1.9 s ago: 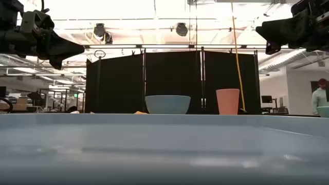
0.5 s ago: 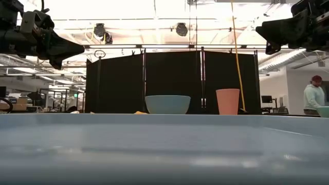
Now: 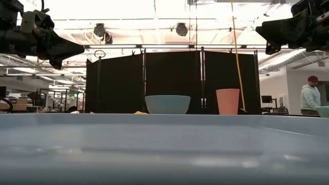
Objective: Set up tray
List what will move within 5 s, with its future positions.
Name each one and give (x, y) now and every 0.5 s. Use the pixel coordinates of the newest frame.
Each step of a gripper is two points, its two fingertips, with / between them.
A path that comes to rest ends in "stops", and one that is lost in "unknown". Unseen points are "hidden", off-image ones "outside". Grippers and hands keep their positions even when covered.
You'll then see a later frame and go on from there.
robot's right gripper: (263, 37)/(257, 41) (263, 37)/(257, 41) (263, 37)/(257, 41) (249, 54)/(249, 55) (254, 60)/(257, 61) (254, 60)/(257, 61) (254, 60)/(257, 61) (254, 60)/(257, 61) (253, 60)/(256, 63) (249, 63)/(249, 66) (251, 68)/(249, 70)

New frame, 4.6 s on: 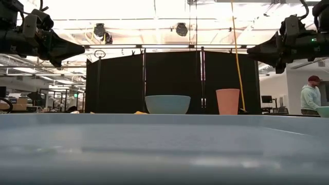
pink cup: (228, 103) (228, 103) (228, 103) (228, 103) (228, 103) (228, 103) (227, 103) (220, 87) (222, 70) (233, 89) (236, 95)
robot's right gripper: (249, 64)/(249, 67) (248, 63)/(247, 65) (226, 51)/(229, 51) (221, 72)/(224, 72) (223, 87)/(227, 86) (224, 95)/(228, 93) (224, 93)/(224, 93) (218, 76)/(218, 76) (225, 46)/(225, 46) (236, 70)/(236, 70) (243, 77)/(243, 77)

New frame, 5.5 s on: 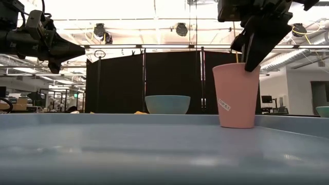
pink cup: (236, 95) (238, 95) (238, 95) (238, 95) (238, 95) (238, 95) (238, 95) (238, 95) (238, 95) (237, 95) (220, 95)
blue-grey tray: (164, 145) (164, 145) (164, 145) (164, 145) (164, 145) (164, 145) (164, 145) (164, 145) (164, 145) (164, 145) (146, 145)
robot's right gripper: (247, 74)/(244, 76) (237, 63)/(232, 68) (275, 30)/(271, 38) outside outside outside outside outside outside outside outside

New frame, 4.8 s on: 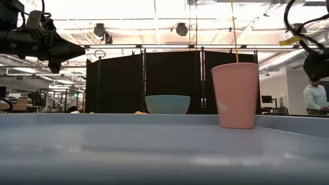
pink cup: (235, 95) (196, 95) (196, 95) (196, 95) (196, 95) (196, 95) (196, 95) (196, 95) (198, 95) stops
teal plate: hidden (314, 114) (297, 62) (281, 10) (221, 20) (151, 44) (85, 72) (77, 77) (84, 78) (86, 85) (73, 113)
blue-grey tray: (162, 145) (121, 145) stops
robot's right gripper: outside outside (281, 31)/(281, 32) (212, 3)/(212, 3) (147, 2)/(147, 2) (117, 31)/(117, 31) (117, 60)/(117, 60) (107, 50)/(107, 52) (103, 44)/(105, 49) outside/(128, 6) (187, 16)/(186, 19)

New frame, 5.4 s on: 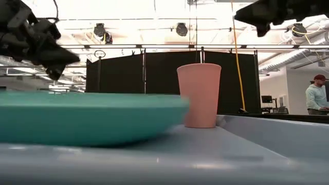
pink cup: (199, 95) (199, 95) (206, 95) (223, 95) (245, 94) (266, 94) (272, 94) (282, 94) stops
teal plate: (77, 119) (79, 114) (82, 111) (100, 114) (134, 118) (171, 120) (186, 120) (204, 120) (206, 120) stops
blue-grey tray: (121, 145) (121, 145) (125, 146) (136, 145) (152, 145) (167, 147) (172, 147) (180, 147) stops
robot's left gripper: (79, 64)/(78, 61) (44, 97)/(44, 97) (7, 129)/(7, 129) (40, 128)/(40, 128) (67, 133)/(67, 133) (83, 125)/(83, 125) (106, 120)/(106, 120) (130, 67)/(130, 66) (140, 59)/(141, 58) (146, 79)/(150, 76) (139, 95)/(144, 93)
robot's right gripper: (236, 16)/(235, 18) (238, 19)/(237, 20) (237, 20)/(236, 22) (237, 20)/(236, 22) (237, 20)/(236, 22) (237, 21)/(236, 23) (237, 21)/(236, 23) (233, 29)/(232, 30) (224, 40)/(224, 41) stops

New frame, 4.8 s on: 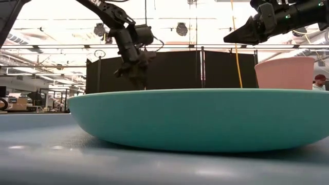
blue bowl: hidden hidden hidden (163, 84) (147, 27) (144, 32) (151, 46) (162, 51) (173, 49) (177, 32) (172, 36)
robot's left gripper: (140, 90)/(145, 87) (142, 97)/(147, 95) (145, 106)/(150, 104) (155, 94)/(155, 94) (145, 47)/(146, 47) (148, 65)/(148, 64) (149, 78)/(149, 77) (159, 83)/(160, 82) (164, 96)/(164, 95) (172, 70)/(173, 68) (166, 81)/(166, 81)

